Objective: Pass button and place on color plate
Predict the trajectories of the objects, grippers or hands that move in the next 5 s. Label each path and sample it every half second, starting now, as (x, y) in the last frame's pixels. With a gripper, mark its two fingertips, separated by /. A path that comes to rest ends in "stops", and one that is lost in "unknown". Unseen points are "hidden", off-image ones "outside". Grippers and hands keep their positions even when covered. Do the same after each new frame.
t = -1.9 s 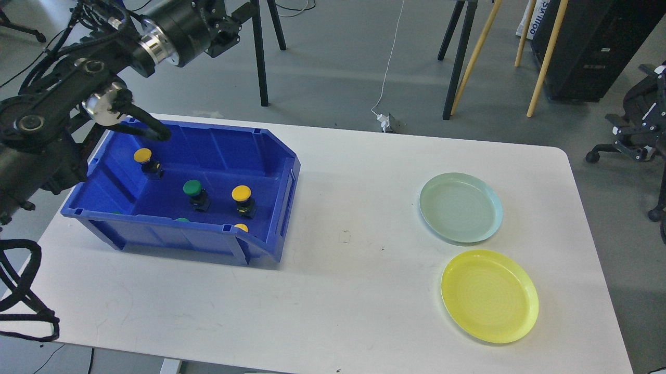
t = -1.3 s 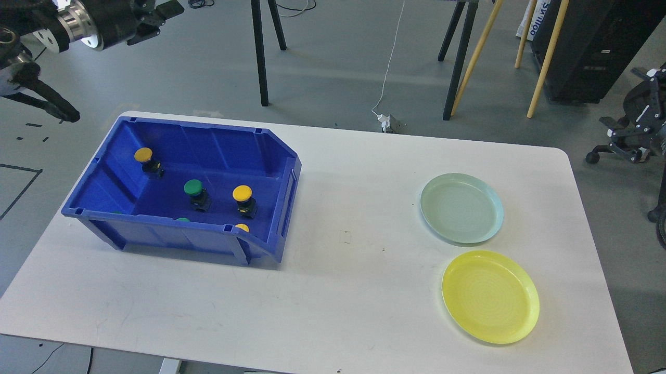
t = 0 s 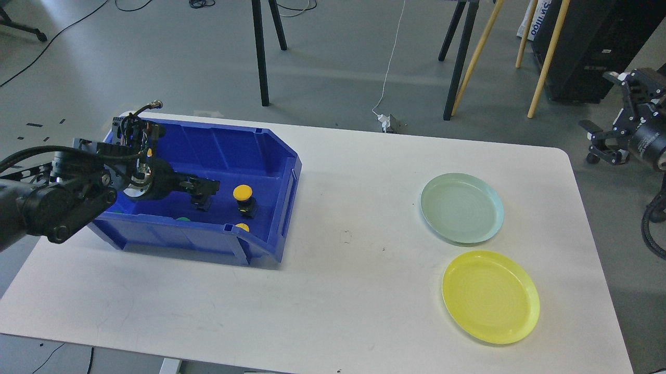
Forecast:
green push button: (197, 194) (198, 194) (200, 194) (201, 193) (185, 155) (227, 44) (326, 6) (369, 14) (399, 17) (383, 11) (378, 9)
robot's left gripper: (209, 187)/(173, 180) (214, 193)/(179, 188) (212, 197)/(185, 193) (201, 194)/(193, 192) (185, 163)/(176, 162) (206, 44)/(198, 48) outside/(336, 8) (375, 9)/(369, 22) (396, 11)/(390, 26) (376, 6)/(373, 22) (372, 4)/(370, 20)
robot's right gripper: (607, 75)/(583, 119) (594, 82)/(572, 125) (588, 82)/(566, 125) (584, 83)/(563, 126) (572, 81)/(552, 124) (558, 61)/(536, 105) (499, 26)/(476, 74) outside/(434, 39) outside/(394, 41) outside/(390, 25) outside/(389, 15)

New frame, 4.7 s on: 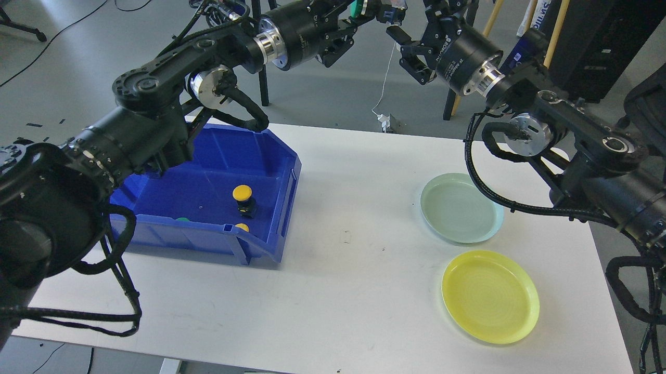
green push button: (378, 9) (378, 9) (379, 8) (385, 12) (444, 108) (475, 200) (468, 195) stops
robot's left gripper: (373, 4)/(371, 20) (372, 4)/(371, 21) outside/(367, 33) outside/(357, 49) outside/(296, 33) outside/(285, 29) outside/(256, 27) (217, 87)/(181, 92) (237, 176)/(201, 167) (252, 191)/(218, 182) (252, 196)/(220, 188)
robot's right gripper: outside/(389, 23) outside/(390, 12) (392, 0)/(390, 8) outside/(395, 6) (458, 122)/(458, 129) (488, 185)/(491, 208) (492, 156)/(493, 186) (533, 90)/(527, 124) (581, 101)/(576, 136) (585, 116)/(581, 151) (582, 118)/(577, 153)

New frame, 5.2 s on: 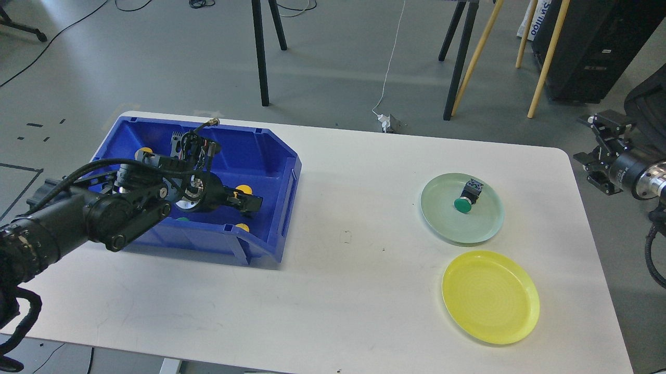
yellow push button: (247, 201) (239, 194) (224, 164) (223, 129) hidden (343, 0) (347, 0) (351, 0) (354, 0) (359, 0) (402, 13)
robot's left gripper: (251, 203)/(225, 195) (243, 201)/(237, 199) (213, 170)/(207, 169) (236, 34)/(231, 37) outside outside/(345, 5) outside/(360, 0) outside/(360, 0) outside/(353, 1) outside/(340, 30) outside/(320, 30)
robot's right gripper: (582, 119)/(577, 153) (580, 122)/(576, 156) (575, 116)/(571, 151) (531, 71)/(524, 107) (463, 7)/(450, 49) outside/(395, 26) outside/(357, 17) outside/(361, 4) outside outside outside

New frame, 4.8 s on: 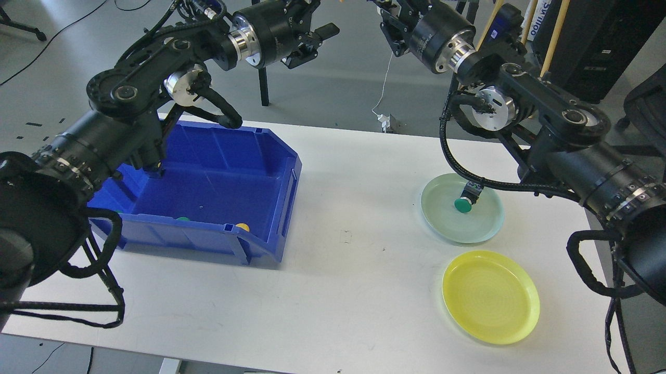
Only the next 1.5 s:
yellow push button: (362, 0) (433, 91) (481, 213) (511, 289)
robot's left gripper: outside/(331, 38) outside/(285, 26) outside/(270, 21) outside/(270, 17)
robot's right gripper: outside (462, 73)/(461, 79) (502, 243)/(504, 249) (515, 262)/(526, 296)

